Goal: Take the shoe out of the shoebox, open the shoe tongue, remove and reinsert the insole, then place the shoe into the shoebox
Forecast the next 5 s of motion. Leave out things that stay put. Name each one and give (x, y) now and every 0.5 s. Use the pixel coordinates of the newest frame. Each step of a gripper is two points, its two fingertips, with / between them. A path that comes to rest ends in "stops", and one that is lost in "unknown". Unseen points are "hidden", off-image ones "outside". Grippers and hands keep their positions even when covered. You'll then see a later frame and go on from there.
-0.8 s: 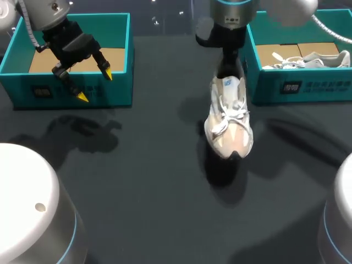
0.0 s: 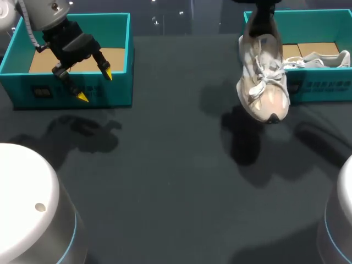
beige and white sneaker: (263, 69) (289, 49) (314, 28) (340, 9) (339, 11) (322, 3) (317, 3) (313, 5) (311, 10) (308, 16) (303, 23)
robot's right gripper: (260, 24)/(260, 20) outside outside outside outside outside outside outside outside outside (347, 15)/(351, 14)

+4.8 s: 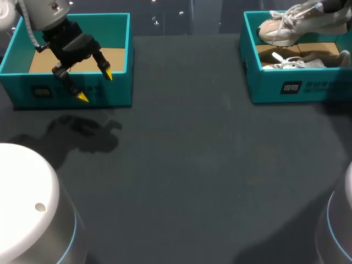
beige and white sneaker: (305, 21) (301, 25) (298, 29) (298, 34) (298, 39) (297, 42) stops
robot's left gripper: (107, 82)/(87, 101) (107, 82)/(87, 101) (107, 82)/(87, 101) (107, 82)/(87, 101) (107, 82)/(87, 101) (107, 82)/(87, 101) (107, 82)/(87, 101) (107, 82)/(87, 101) (107, 82)/(87, 101) (107, 81)/(87, 101) (77, 60)/(65, 80)
robot's right gripper: (351, 13)/outside (342, 18)/(347, 17) (340, 22)/(345, 21) (340, 26)/(344, 25) (338, 34)/(342, 34) (335, 41)/(339, 40) (332, 45)/(336, 44) (326, 46)/(339, 44) (322, 36)/(347, 33) (321, 22)/(347, 18) (321, 25)/(348, 20)

